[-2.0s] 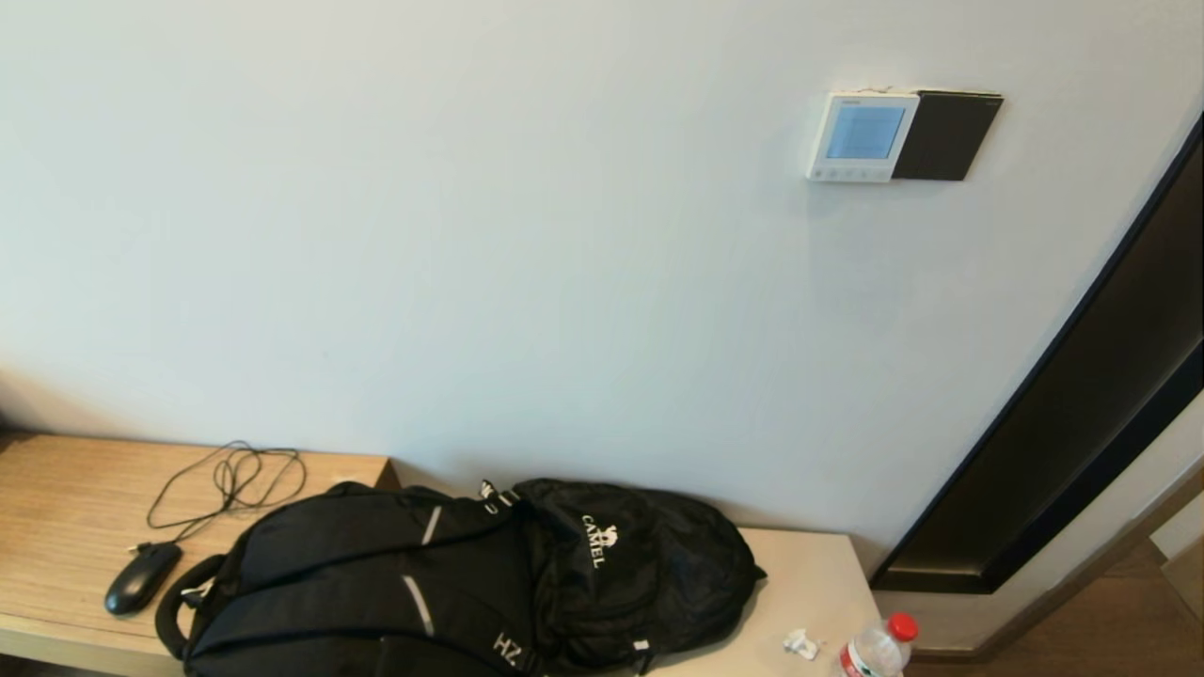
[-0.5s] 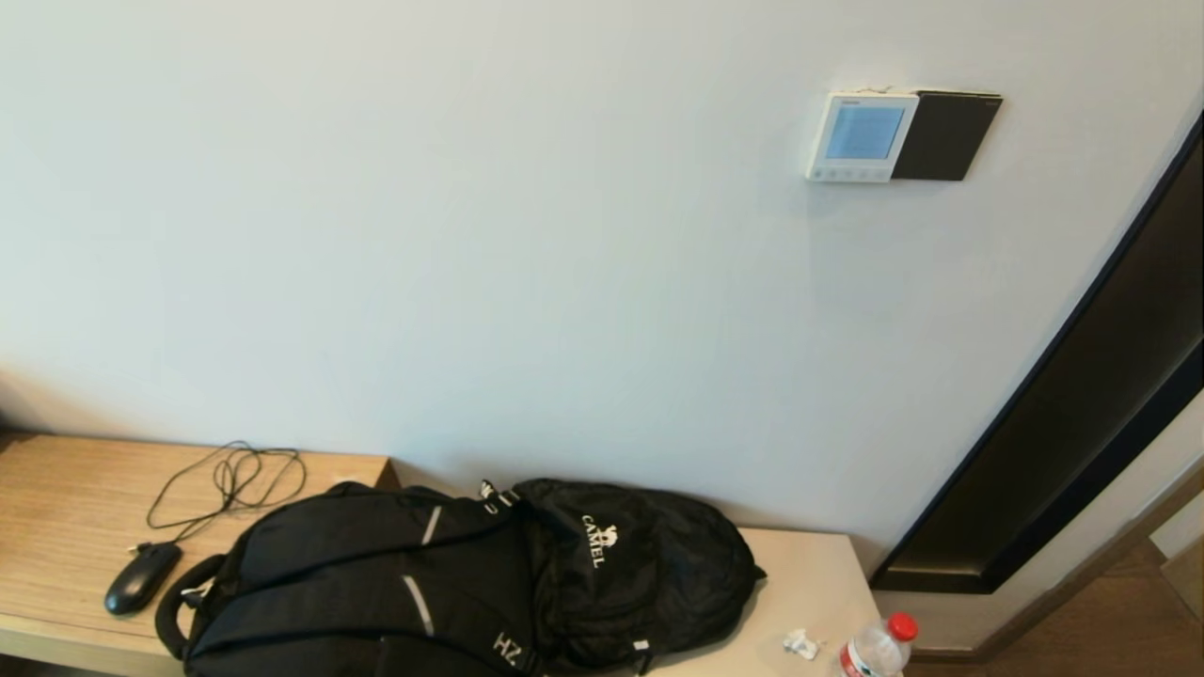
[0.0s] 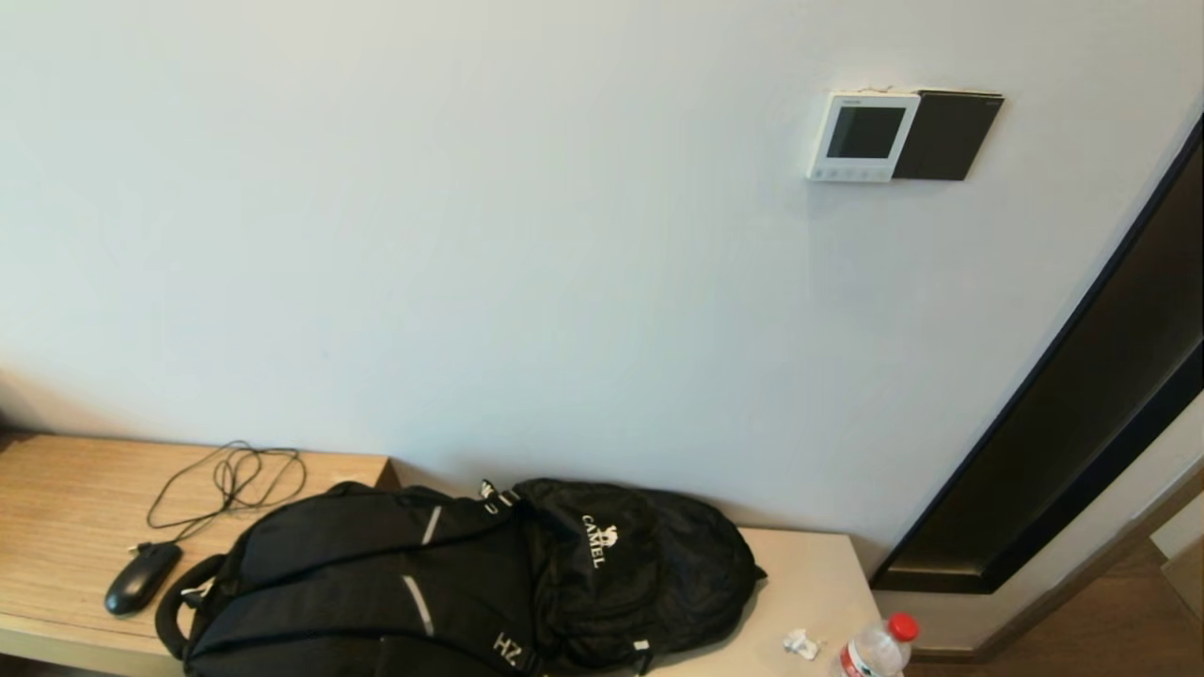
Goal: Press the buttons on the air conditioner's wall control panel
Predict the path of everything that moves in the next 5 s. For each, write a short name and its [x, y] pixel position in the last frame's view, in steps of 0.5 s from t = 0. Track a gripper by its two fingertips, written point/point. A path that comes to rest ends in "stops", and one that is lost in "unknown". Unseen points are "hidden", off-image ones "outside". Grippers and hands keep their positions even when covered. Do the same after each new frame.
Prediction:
robot's right gripper: outside [1026, 193]/[1030, 193] [907, 185]/[910, 185] [877, 187]/[880, 186] [881, 171]/[884, 170] [876, 169]/[879, 168] [872, 169]/[876, 169] [869, 162]/[872, 162] [863, 172]/[866, 171] stops

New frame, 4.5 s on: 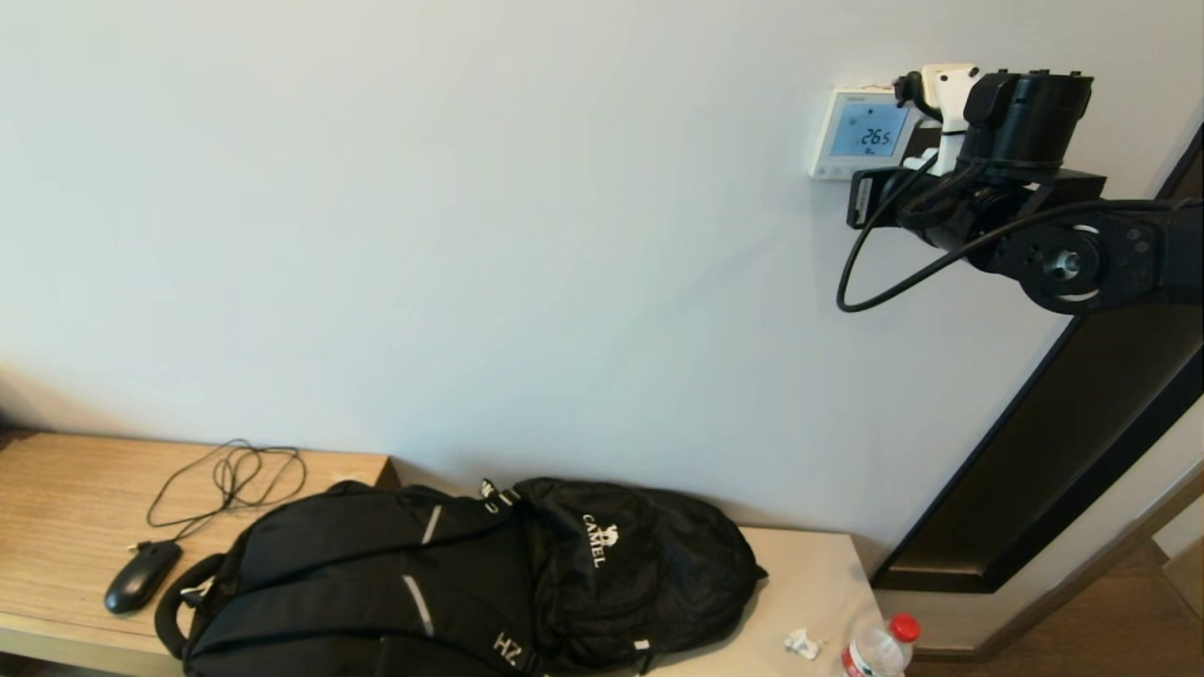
robot's right gripper: [861, 175]/[865, 174] [855, 176]/[858, 176] [852, 175]/[855, 174] [856, 174]/[859, 173] [856, 177]/[859, 177] [854, 178]/[857, 177] [874, 168]/[877, 168] [953, 197]/[957, 196] [1071, 371]/[1076, 370] outside outside

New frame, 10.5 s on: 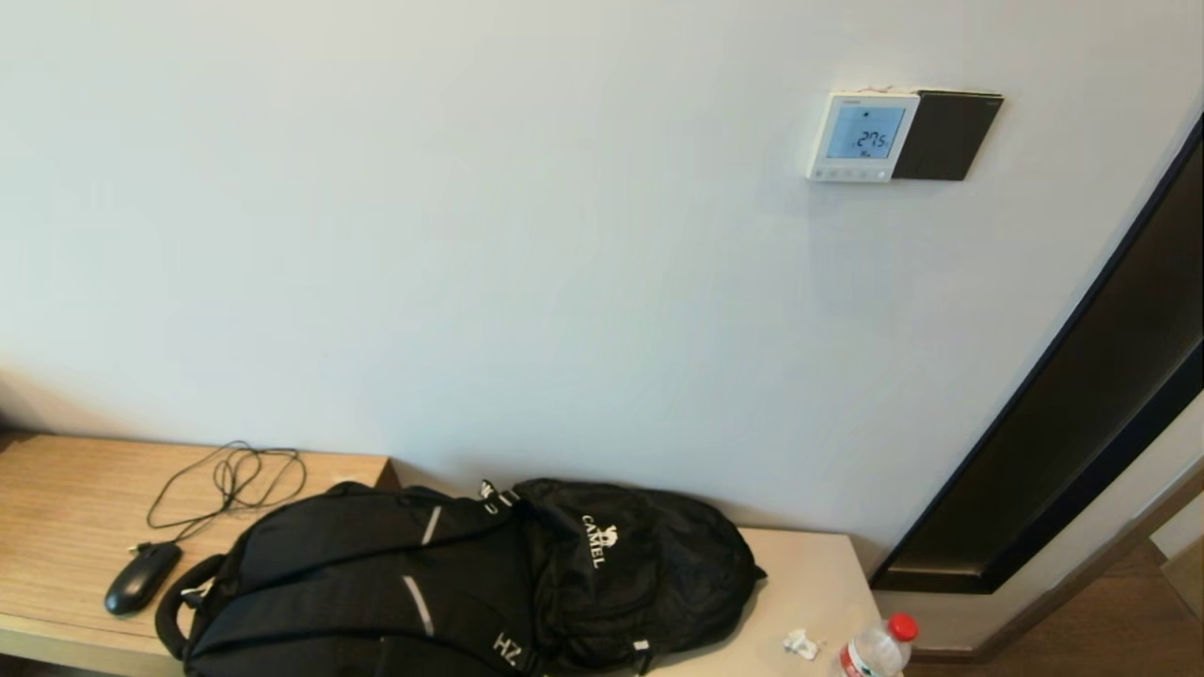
robot's right gripper: outside outside [1168, 472]/[1173, 471] [1098, 212]/[1102, 212] [964, 139]/[968, 139] [911, 147]/[915, 147] [885, 152]/[888, 152] [869, 165]/[872, 165] [862, 170]/[865, 170] [866, 169]/[869, 169] [881, 164]/[885, 164]

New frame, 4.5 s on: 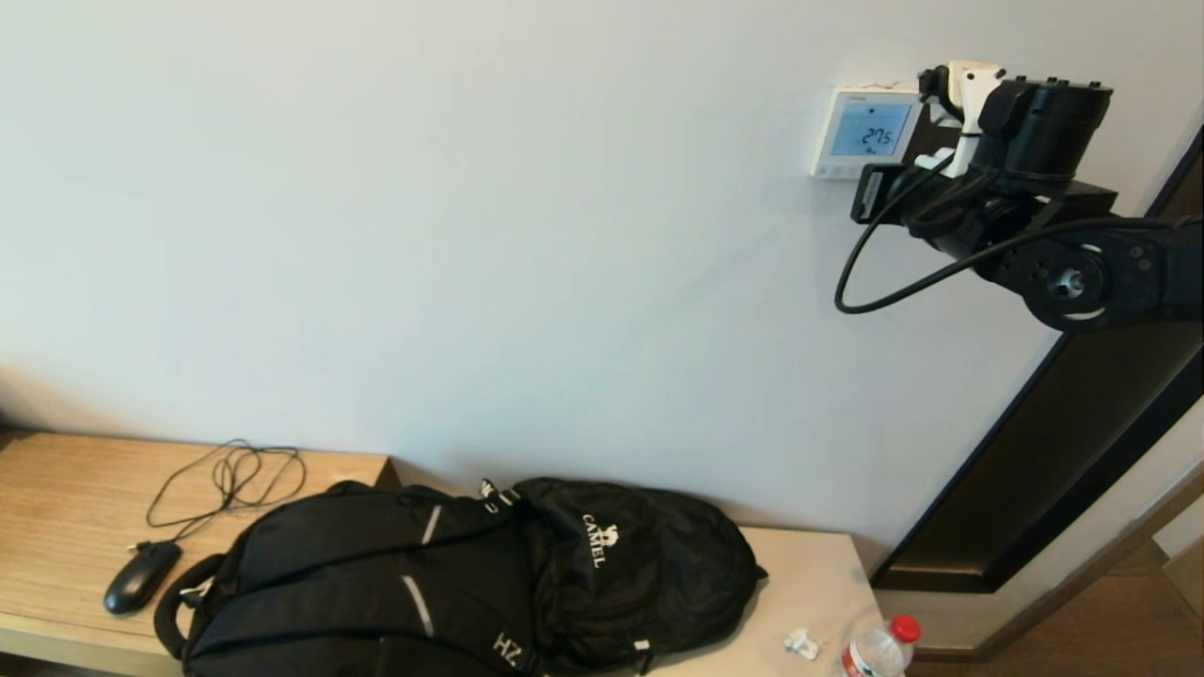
robot's right gripper: [867, 169]/[870, 169] [882, 163]/[885, 163] [882, 169]/[885, 168] [876, 174]/[879, 174] [880, 171]/[883, 171] [966, 110]/[970, 110] [1116, 97]/[1122, 97] outside outside outside outside

